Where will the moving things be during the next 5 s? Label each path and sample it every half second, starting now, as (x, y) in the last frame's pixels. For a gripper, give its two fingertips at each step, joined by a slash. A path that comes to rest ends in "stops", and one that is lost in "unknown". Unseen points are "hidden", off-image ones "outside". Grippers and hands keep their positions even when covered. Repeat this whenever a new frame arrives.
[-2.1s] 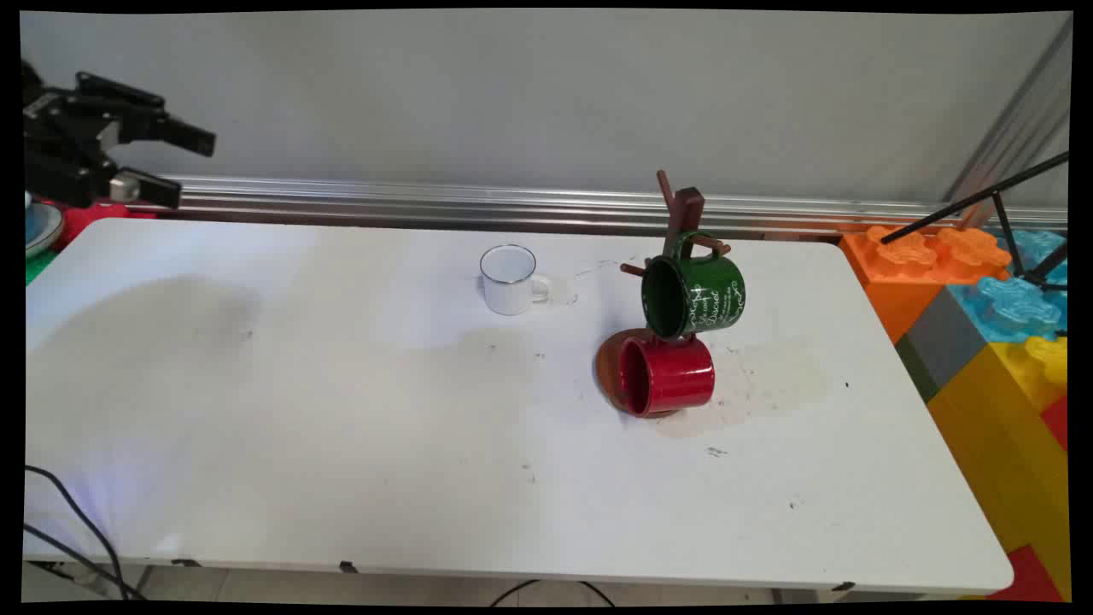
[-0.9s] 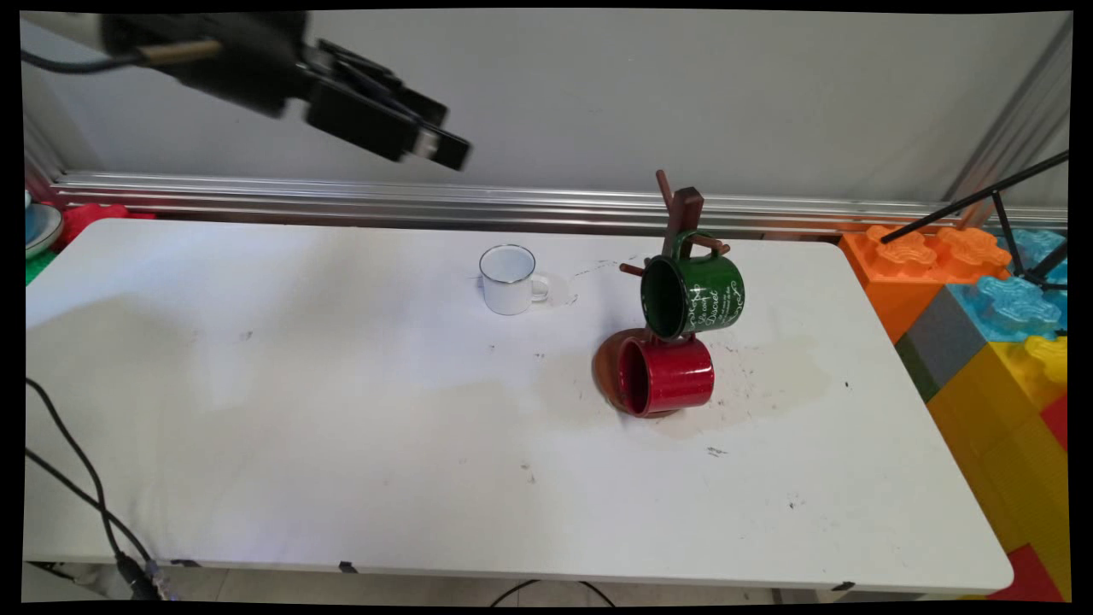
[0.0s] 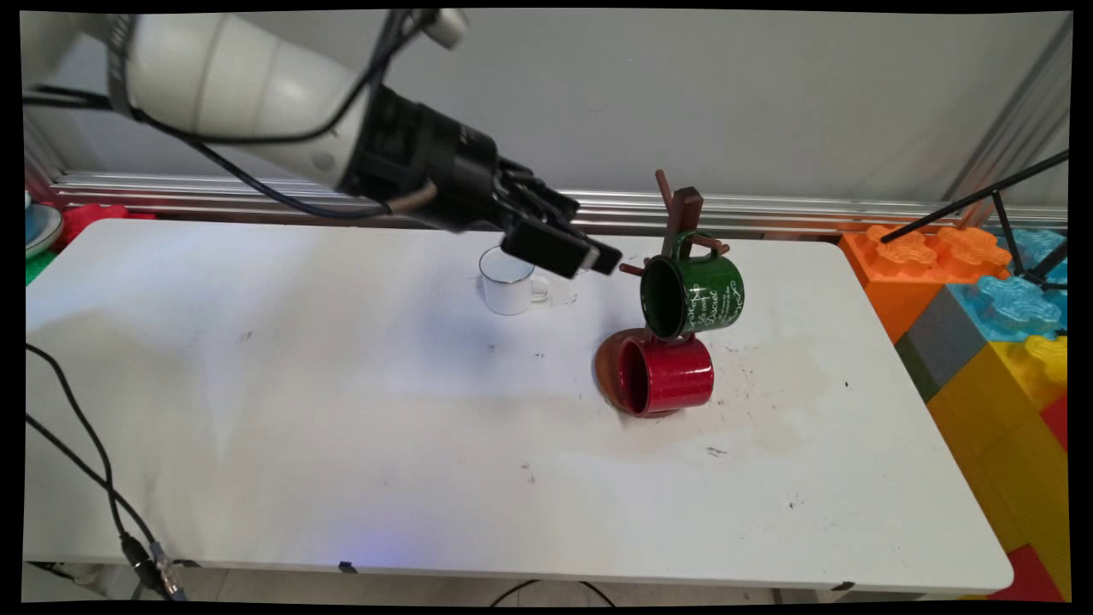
green mug with white lettering: (693, 292) (693, 292) (693, 292) (693, 292) (693, 292) (693, 292) (693, 291) (693, 289) (695, 285) (703, 286) (720, 288)
robot gripper: (617, 263)/(576, 212) (635, 297)/(593, 247) (646, 311)/(602, 262) (654, 320)/(610, 272) (668, 328)/(623, 280) (688, 334)/(646, 289) (704, 330)/(673, 298) (713, 319)/(700, 305) (714, 312)/(705, 303) (722, 314)/(713, 306) (739, 320)/(729, 310)

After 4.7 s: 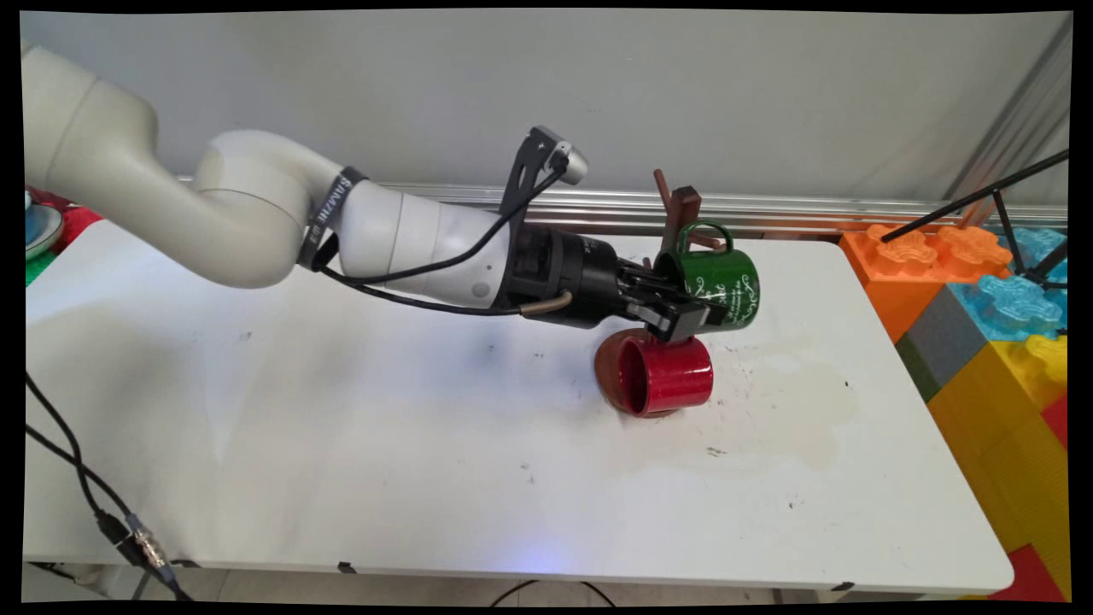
green mug with white lettering: (707, 287) (725, 287) (708, 261) (677, 261) (583, 227) (476, 197) (424, 215) (422, 253) (433, 287) (446, 308) (460, 316)
robot gripper: (726, 316)/(717, 307) (743, 320)/(733, 310) (726, 299)/(717, 289) (684, 307)/(677, 294) (574, 284)/(573, 270) (457, 251)/(461, 240) (406, 255)/(411, 246) (406, 281)/(411, 273) (416, 311)/(421, 304) (431, 332)/(436, 325) (447, 340)/(452, 333)

